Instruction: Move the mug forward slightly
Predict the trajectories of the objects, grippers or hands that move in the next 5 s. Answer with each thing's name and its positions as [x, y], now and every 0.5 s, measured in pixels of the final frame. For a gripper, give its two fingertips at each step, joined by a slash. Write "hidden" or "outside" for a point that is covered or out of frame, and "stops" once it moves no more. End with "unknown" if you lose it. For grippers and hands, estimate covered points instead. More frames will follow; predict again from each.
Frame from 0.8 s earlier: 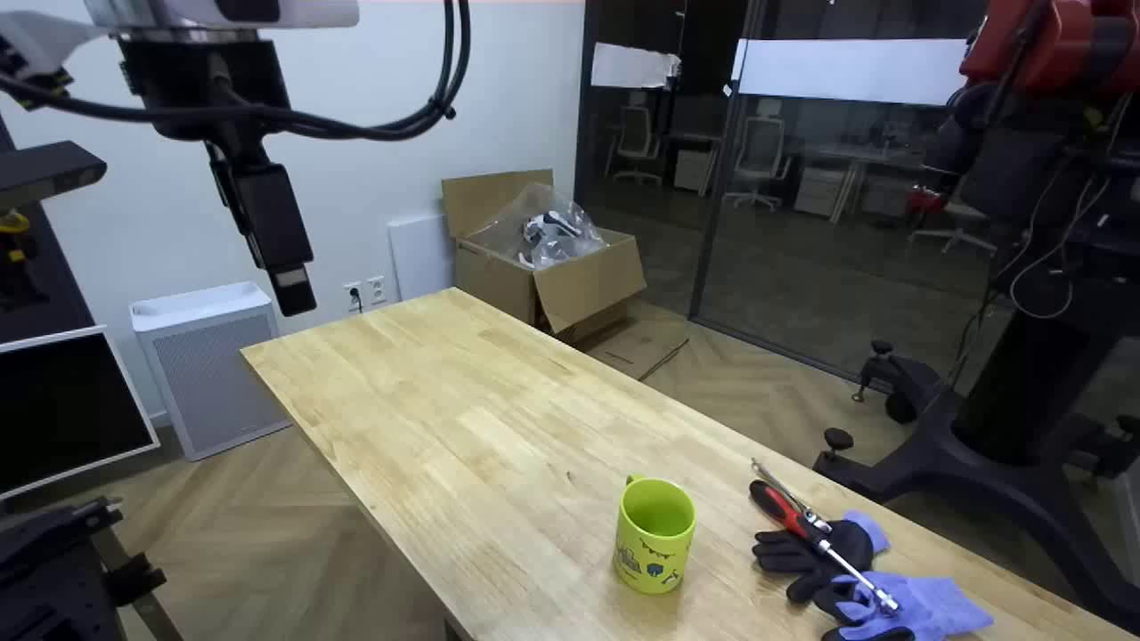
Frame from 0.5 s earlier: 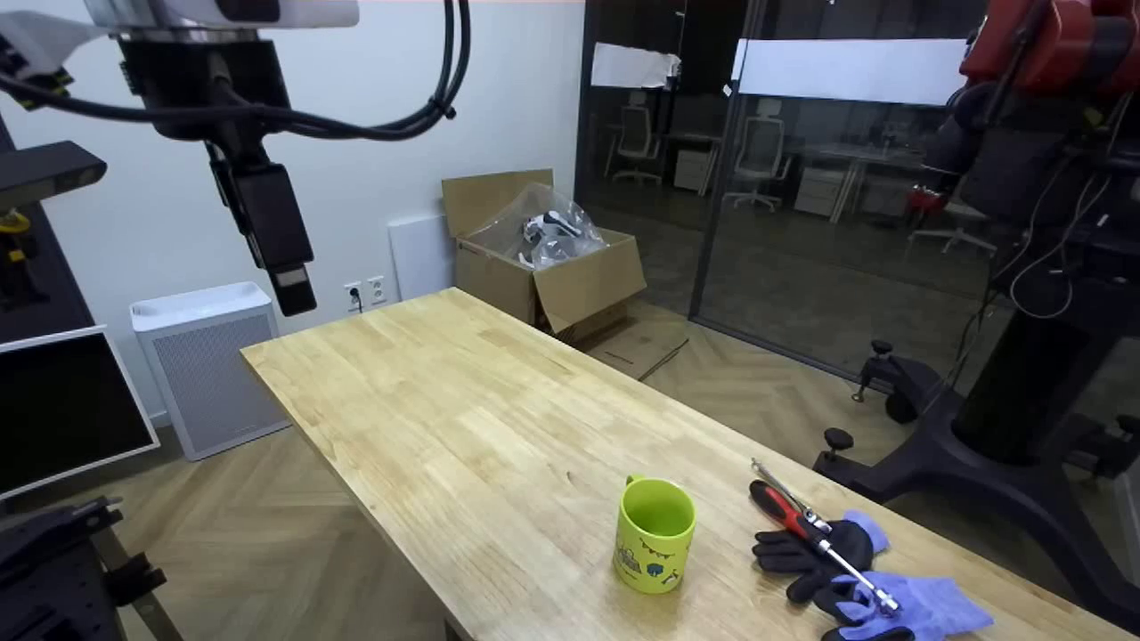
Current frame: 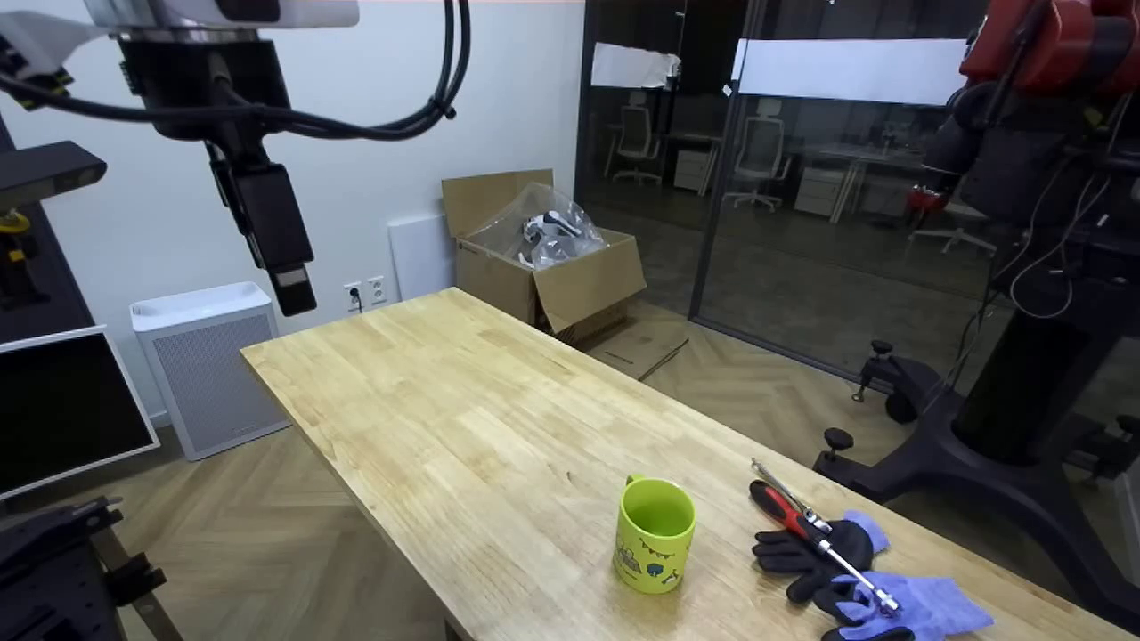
gripper: [302, 303]/[274, 261] [302, 303]/[274, 261] [421, 296]/[382, 264] [506, 368]/[446, 335] [555, 367]/[483, 342] [571, 373]/[501, 344] [646, 385]/[577, 355] [656, 430]/[592, 393] [674, 457]/[613, 418] [678, 465]/[618, 426] [665, 488]/[606, 447]

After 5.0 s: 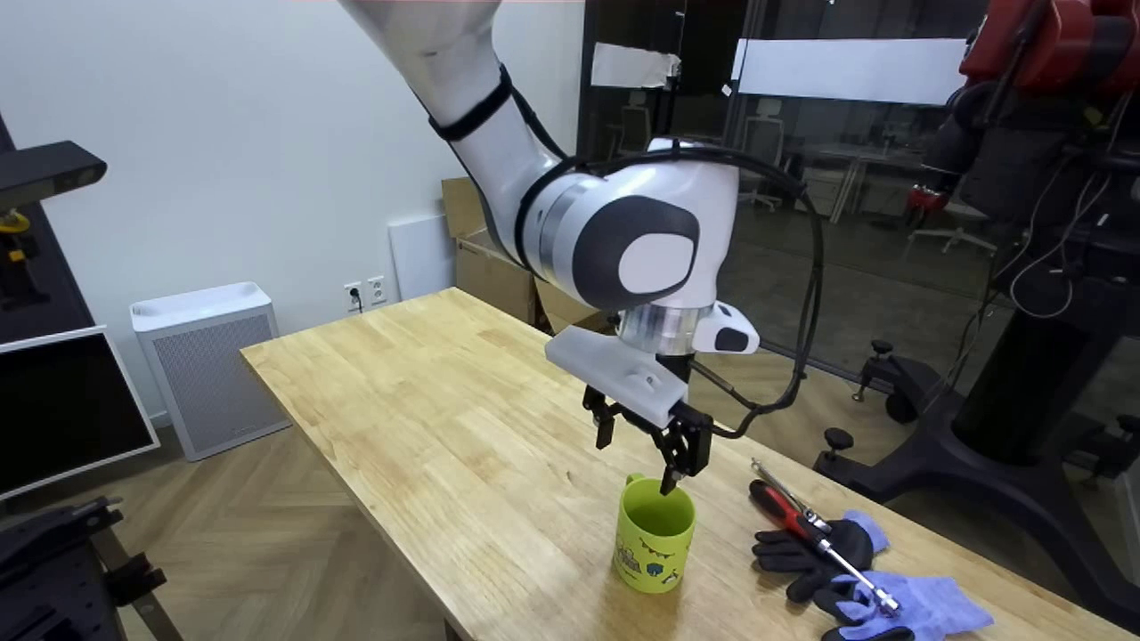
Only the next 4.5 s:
green patterned mug: [654, 534] [654, 535] [653, 543] [649, 545] [636, 514] [625, 468] [628, 458] stops
gripper: [665, 488]/[606, 447] [657, 517]/[604, 477] [641, 524]/[617, 507] [629, 514]/[622, 510] [610, 488]/[603, 485] [601, 431]/[595, 429] [608, 428]/[602, 425] [610, 437]/[604, 435] [618, 437]/[607, 433] [649, 426]/[606, 414]

